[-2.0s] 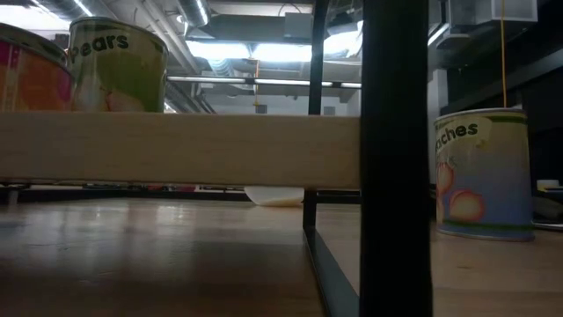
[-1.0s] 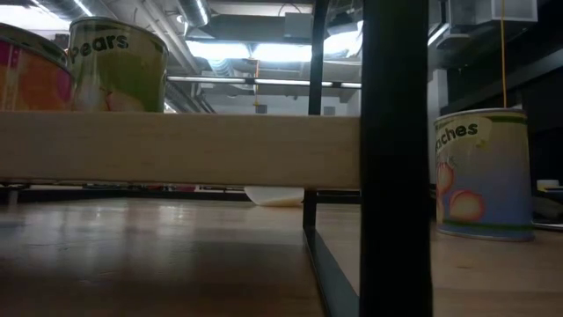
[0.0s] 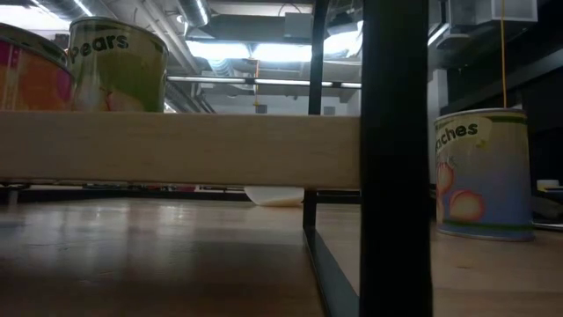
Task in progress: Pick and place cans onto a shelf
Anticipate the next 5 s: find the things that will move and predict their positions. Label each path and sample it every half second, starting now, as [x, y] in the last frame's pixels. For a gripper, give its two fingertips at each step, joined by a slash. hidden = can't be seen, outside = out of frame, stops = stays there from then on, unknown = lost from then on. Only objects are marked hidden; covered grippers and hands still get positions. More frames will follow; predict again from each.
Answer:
pink and orange fruit can: hidden hidden hidden hidden hidden hidden hidden [278, 96] [268, 141] [260, 177] [258, 179]
robot's right gripper: outside outside outside outside outside outside outside [280, 111]/[279, 111] [269, 157]/[268, 158] [264, 156]/[263, 158] [279, 133]/[276, 135]

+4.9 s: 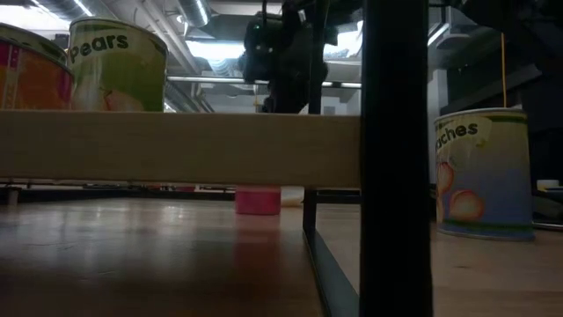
pink and orange fruit can: [258, 179] [258, 179] [258, 179] [258, 179] [258, 178] [258, 178] [258, 177] [262, 131] [267, 38] [244, 4] [201, 32]
robot's left gripper: outside [251, 18]/[246, 16] [255, 50]/[250, 49] [257, 119]/[247, 121] [250, 141]/[236, 145] [250, 160]/[236, 163] [248, 160]/[247, 160] [260, 107]/[260, 107] outside outside outside
robot's right gripper: [270, 144]/[268, 146] [317, 93]/[313, 98] [357, 117]/[352, 122] [377, 121]/[373, 125] [376, 130]/[372, 133] [374, 129]/[369, 132] [401, 96]/[395, 100] [421, 77]/[415, 80] [450, 53]/[440, 59] [471, 42]/[458, 49] [464, 31]/[450, 40]

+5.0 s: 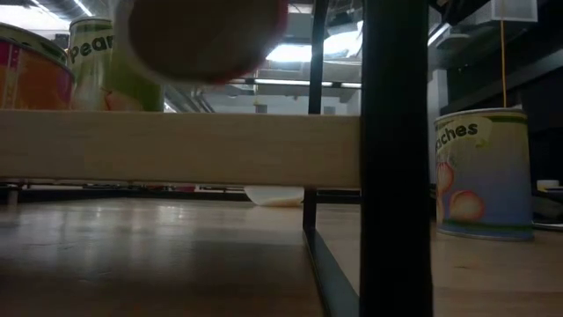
pink and orange fruit can: [201, 32] [181, 51] [174, 51] [144, 53] [137, 53] [133, 53] [115, 52] [128, 51] [184, 52] [174, 54] [152, 55]

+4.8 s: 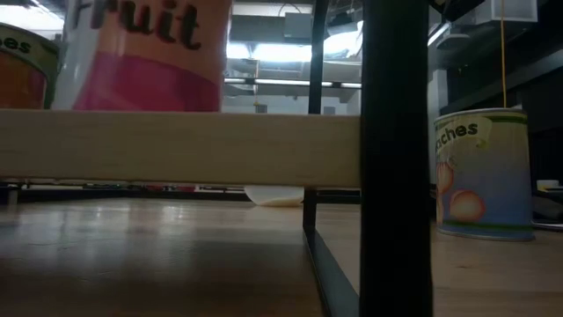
pink and orange fruit can: [142, 55] [167, 55] [182, 58] stops
robot's left gripper: outside outside outside outside outside outside [278, 83]/[276, 79] [275, 92]/[272, 88] [277, 89]/[274, 85] stops
robot's right gripper: [463, 26]/[449, 35] [463, 26]/[449, 35] [463, 26]/[449, 35] [463, 26]/[449, 35] [470, 38]/[457, 46] [459, 64]/[449, 70] [442, 111]/[434, 115] [491, 118]/[489, 122] [486, 115]/[487, 119] [487, 135]/[487, 137] [488, 150]/[488, 151]

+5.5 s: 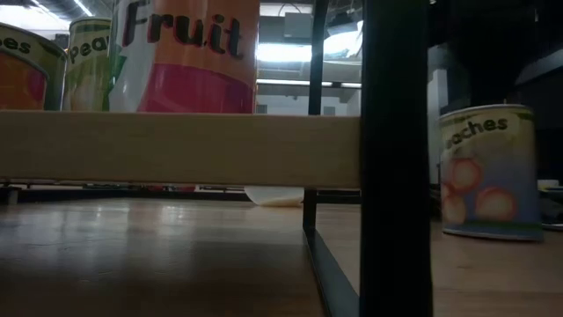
blue peaches can: [490, 173] [356, 156] [301, 160] [274, 178] [278, 180] stops
robot's left gripper: [238, 22]/[235, 17] [187, 62]/[181, 58] [197, 67]/[191, 62] [198, 65]/[193, 60] [198, 65]/[193, 60] [198, 65]/[193, 60] [198, 65]/[193, 60] [212, 46]/[207, 39] [255, 6]/outside [297, 58]/[294, 52] [291, 133]/[290, 132]
robot's right gripper: [471, 152]/[471, 152] [361, 131]/[361, 131] [313, 133]/[313, 133] [278, 150]/[278, 150] [277, 154]/[277, 154] [276, 152]/[276, 153] [272, 149]/[271, 151] [302, 92]/[299, 96] [361, 92]/[358, 98] [369, 123]/[367, 128] [370, 126]/[367, 130]

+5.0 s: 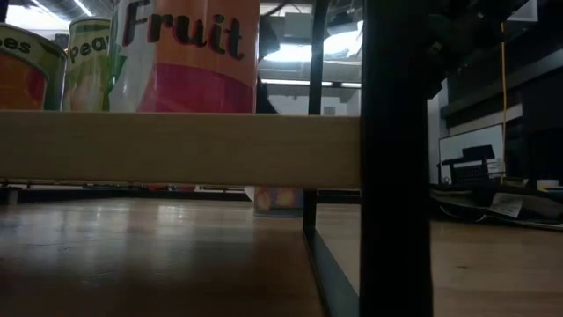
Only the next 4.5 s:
blue peaches can: [280, 181] [275, 181] [274, 168] [276, 106] [254, 62] [241, 59] [244, 68] [245, 76] stops
robot's left gripper: [291, 133]/[290, 132] [281, 145]/[280, 144] [283, 134]/[283, 134] [285, 69]/[285, 69] [268, 4]/[268, 4] outside [256, 14]/[256, 14] [256, 35]/[256, 35] [256, 39]/[255, 32] [262, 25]/[260, 12]

